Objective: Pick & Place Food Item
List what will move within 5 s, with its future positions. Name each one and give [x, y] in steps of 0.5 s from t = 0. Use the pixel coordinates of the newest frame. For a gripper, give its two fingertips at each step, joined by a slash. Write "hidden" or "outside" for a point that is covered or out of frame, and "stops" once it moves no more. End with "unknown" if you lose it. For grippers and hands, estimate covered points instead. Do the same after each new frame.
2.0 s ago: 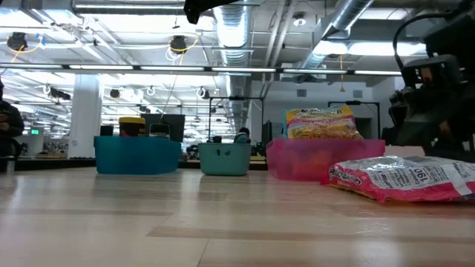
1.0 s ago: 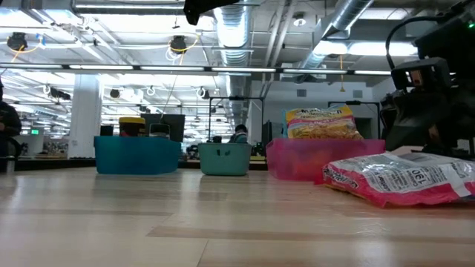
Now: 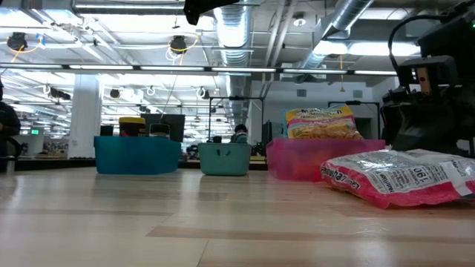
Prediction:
pink ramen packet: [403, 177] [396, 172] [389, 166] [375, 150] [356, 122] [326, 66] [290, 68] [272, 75] [265, 79] [266, 82] [290, 93]
robot's right gripper: [391, 166]/[394, 174] [377, 146]/[377, 148] [374, 137]/[374, 139] [370, 108]/[370, 109] [364, 79]/[363, 80] [351, 34]/[350, 36] [315, 30]/[315, 31] [292, 38]/[292, 39] [280, 46]/[280, 47] [282, 54]/[282, 54] [302, 71]/[303, 71]

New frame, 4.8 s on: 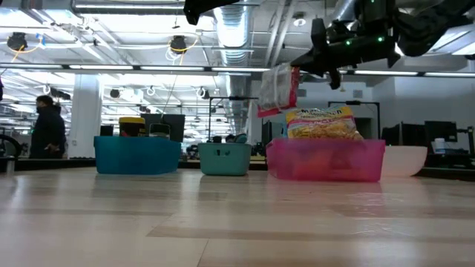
pink ramen packet: [278, 90] [308, 98] [329, 108] [314, 124] [309, 136] [307, 140] stops
robot's right gripper: [290, 64]/[290, 64] [326, 69]/[326, 70] [334, 79]/[334, 79] [319, 95]/[319, 95] [312, 107]/[313, 107] [305, 112]/[305, 112] [297, 122]/[297, 122] [295, 120]/[299, 120] [294, 92]/[300, 95] [298, 60]/[298, 61] [309, 41]/[309, 43]

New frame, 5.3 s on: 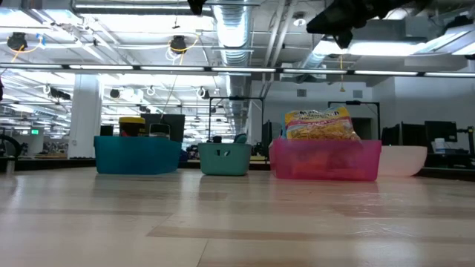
robot's left gripper: outside outside outside outside outside outside outside outside [126, 11]/[126, 11] [130, 36]/[130, 36] [131, 59]/[131, 59]
robot's right gripper: [308, 29]/[307, 31] [309, 14]/[309, 16] outside outside outside outside outside outside [376, 17]/[375, 19] [365, 59]/[364, 61] [363, 76]/[362, 78]

